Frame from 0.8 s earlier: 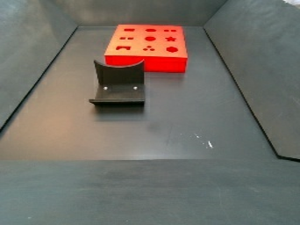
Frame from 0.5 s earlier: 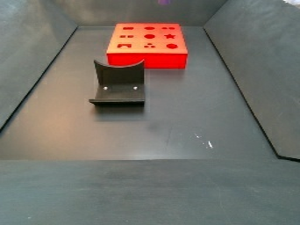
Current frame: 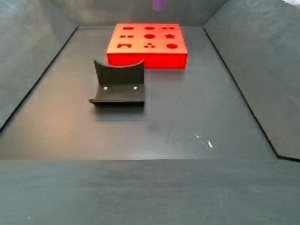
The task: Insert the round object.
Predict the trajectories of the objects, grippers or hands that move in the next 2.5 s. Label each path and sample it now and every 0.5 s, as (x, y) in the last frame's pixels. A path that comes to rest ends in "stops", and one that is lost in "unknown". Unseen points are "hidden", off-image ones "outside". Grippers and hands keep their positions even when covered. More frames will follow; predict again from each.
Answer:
purple cylindrical peg: (159, 5) (152, 7) (147, 12) (147, 16) (149, 19) (151, 19)

